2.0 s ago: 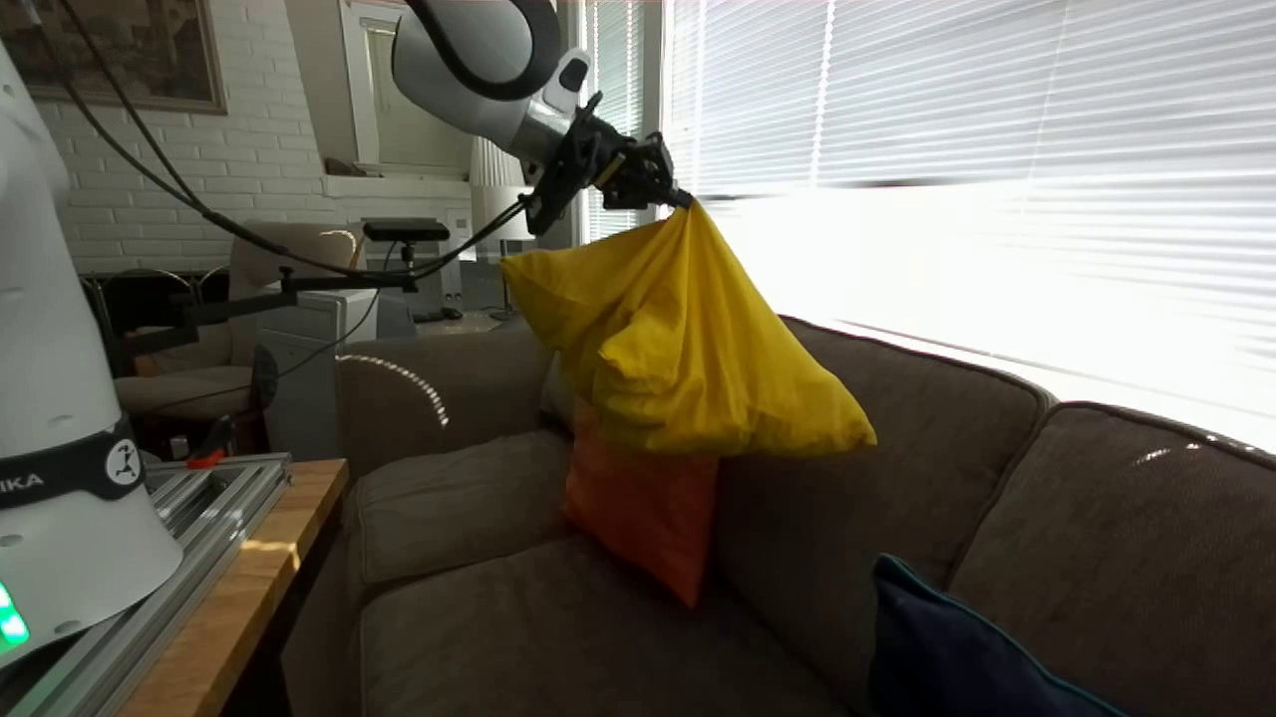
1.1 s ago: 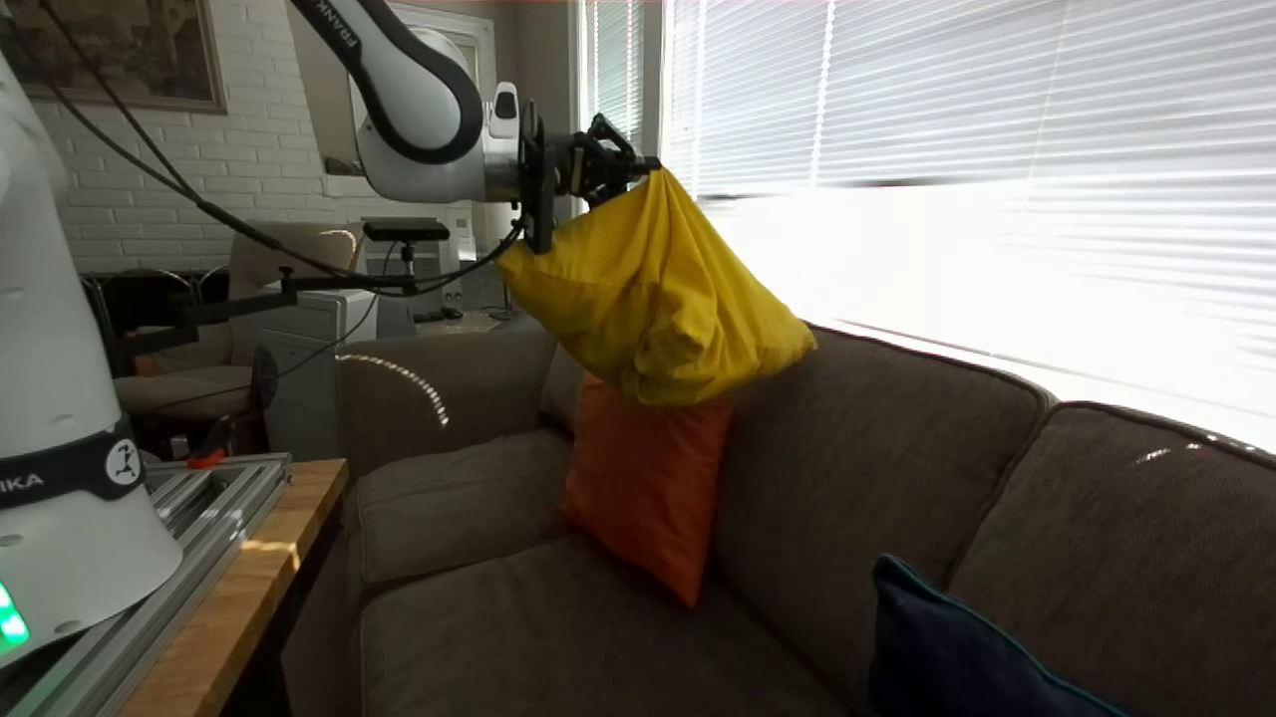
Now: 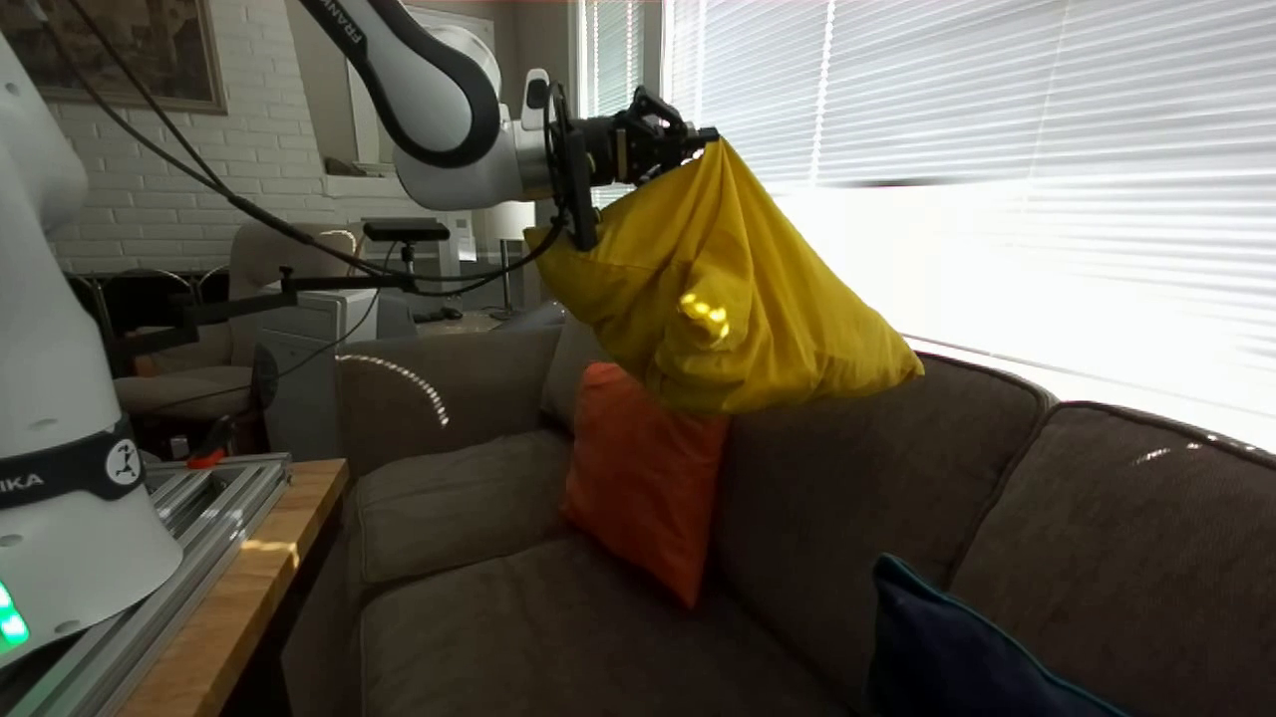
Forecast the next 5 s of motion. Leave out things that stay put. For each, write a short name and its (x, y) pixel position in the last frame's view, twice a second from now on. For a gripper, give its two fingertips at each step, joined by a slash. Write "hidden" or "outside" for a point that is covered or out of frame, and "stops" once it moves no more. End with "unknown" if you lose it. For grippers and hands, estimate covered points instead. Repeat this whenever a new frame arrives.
yellow pillow: (718, 299) (744, 347) (760, 384) (754, 380) (757, 371) (749, 398) (742, 423) (742, 444) (742, 465) (740, 487) (720, 558)
gripper: (715, 136)/(715, 138) (743, 164)/(743, 165) (748, 228)/(748, 229) (749, 222)/(749, 223) (700, 229)/(700, 230) (715, 273)/(715, 274) (711, 292)/(711, 293) (708, 326)/(708, 327) (707, 355)/(708, 356) (702, 391)/(702, 392) (700, 399)/(700, 414)

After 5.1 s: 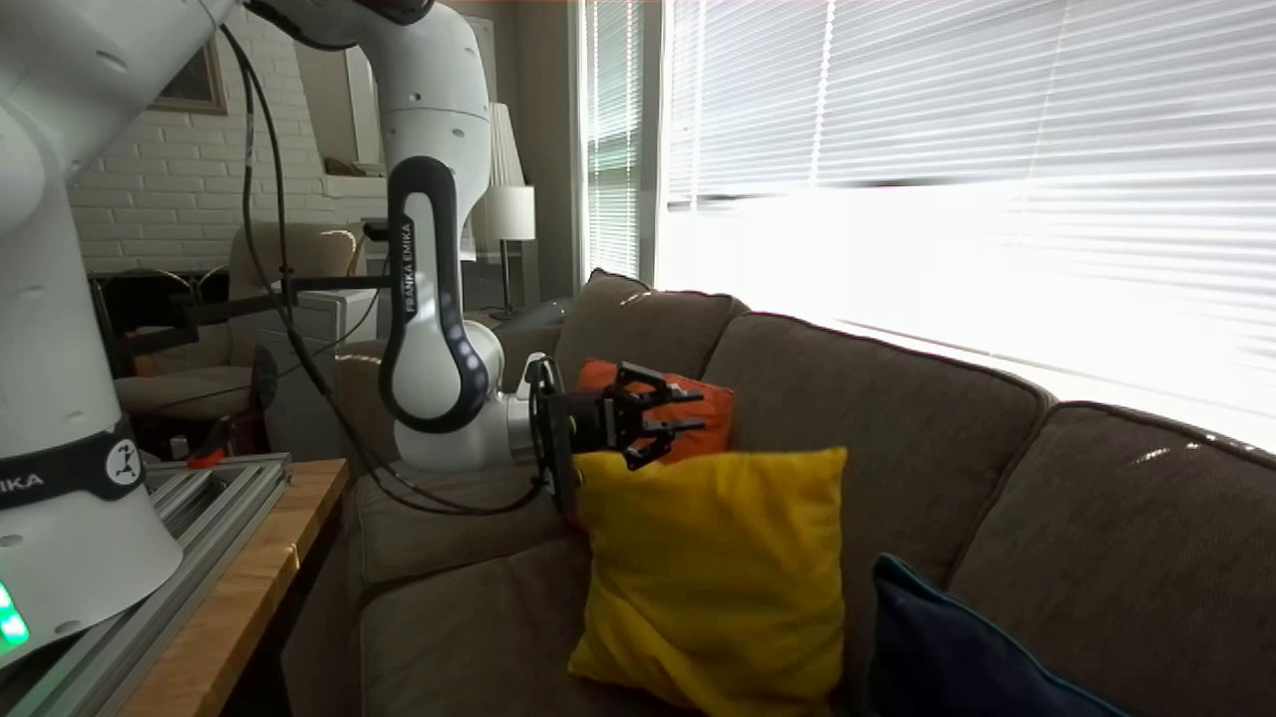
yellow pillow: (714, 580) (666, 647) (638, 687) stops
gripper: (699, 395)/(700, 420) (694, 377)/(697, 436) (703, 349)/(700, 408) (699, 328)/(673, 376) (684, 369)/(639, 405) (653, 440)/(599, 467) (659, 446)/(609, 474) (637, 467)/(608, 478) (633, 497)/(614, 493) (633, 502)/(615, 499) (627, 533)/(609, 520)

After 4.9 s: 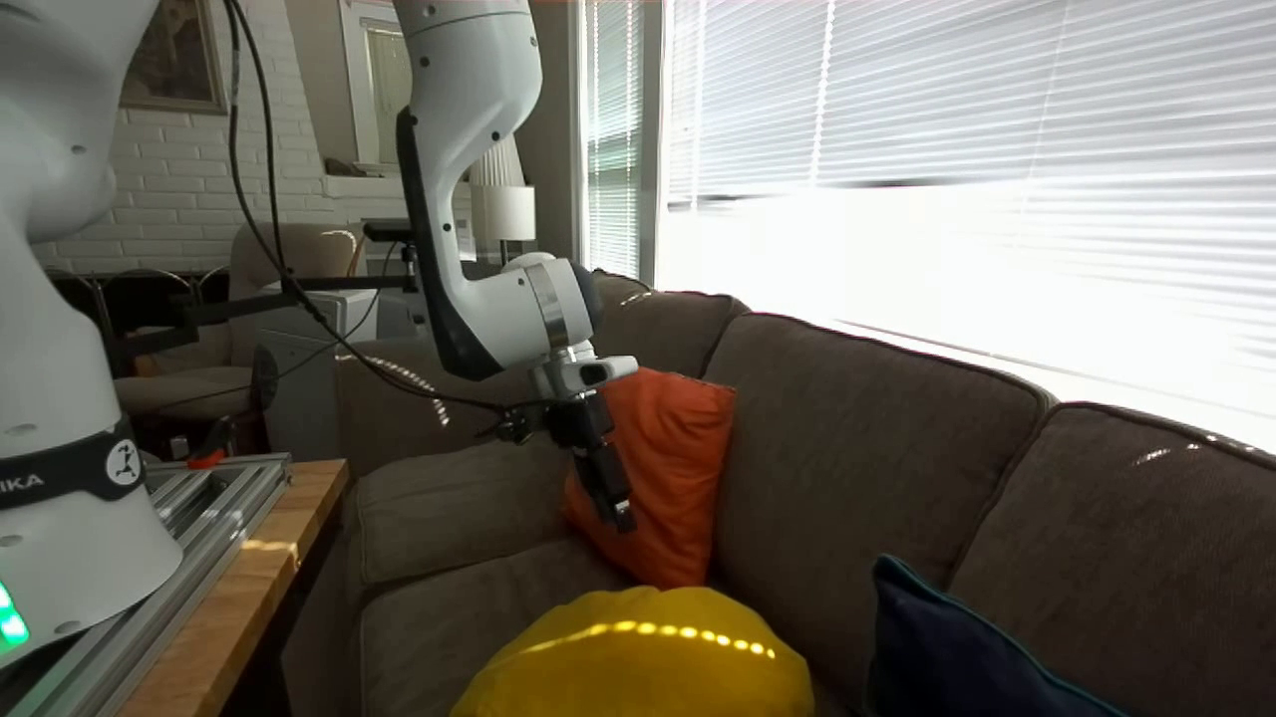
yellow pillow: (638, 687) (638, 687) (638, 687) (638, 689) (639, 688) (643, 680) (648, 663) (697, 615) (708, 592) (729, 574) (739, 565)
gripper: (628, 529)/(610, 518) (634, 572)/(612, 556) (633, 604)/(622, 581) (632, 629)/(622, 608) (636, 637)/(631, 627) (667, 594)/(667, 594) (662, 560)/(662, 560) (706, 481)/(706, 481) (730, 424)/(730, 424) (735, 404)/(735, 403) (744, 404)/(744, 403)

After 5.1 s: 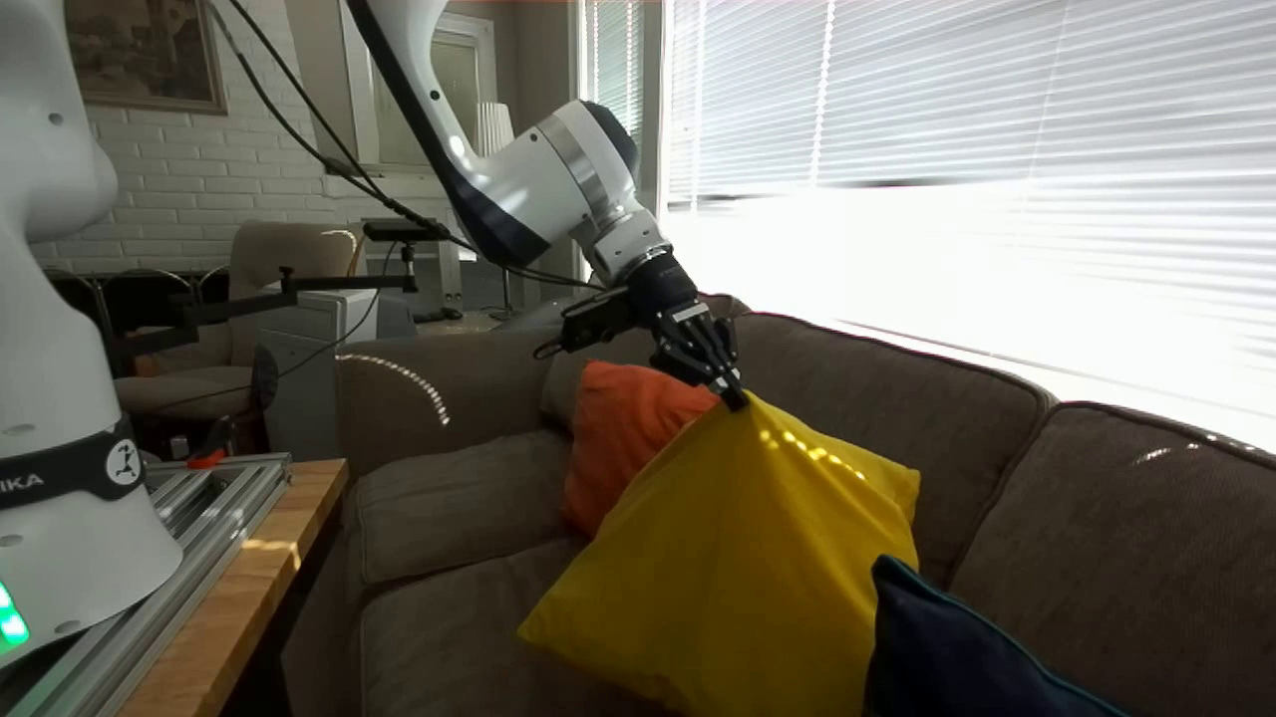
yellow pillow: (738, 566) (730, 569) (759, 537) (815, 479) (814, 480) (813, 496) (812, 507) (811, 518) (813, 524) (813, 531) (810, 542)
gripper: (744, 404)/(744, 403) (748, 405)/(748, 404) (770, 378)/(770, 377) (812, 309)/(813, 309) (806, 308)/(807, 308) (801, 332)/(801, 332) (796, 343)/(796, 343) (790, 370)/(790, 369) (801, 385)/(801, 384) (796, 400)/(796, 400) (769, 419)/(769, 419)

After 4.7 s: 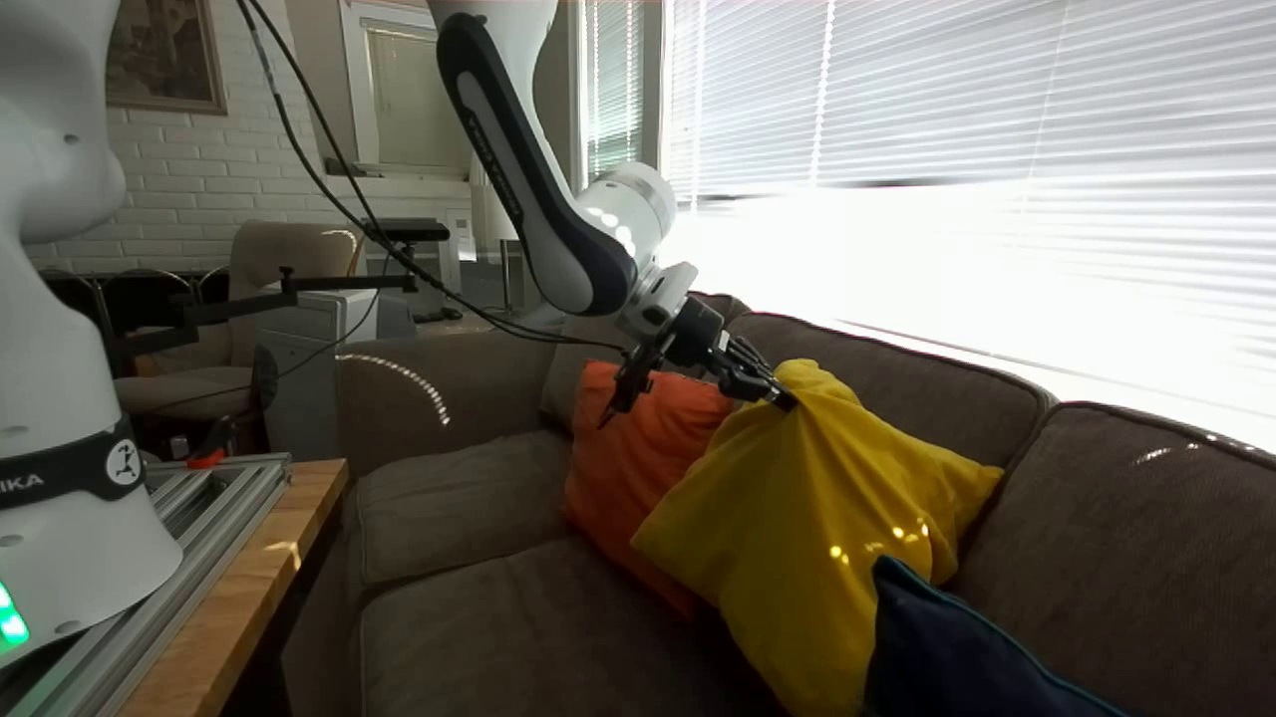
yellow pillow: (813, 534) (808, 547) (797, 569) (789, 581) (786, 581) (784, 581) (782, 589) (780, 599) (778, 609) stops
gripper: (790, 404)/(790, 403) (765, 427)/(765, 426) (779, 440)/(779, 440) (772, 447)/(772, 447) (773, 435)/(773, 435) (765, 435)/(765, 435) (766, 435)/(766, 435) (771, 438)/(777, 421) (737, 428)/(751, 398) (709, 367)/(706, 342) (661, 386)/(650, 355)

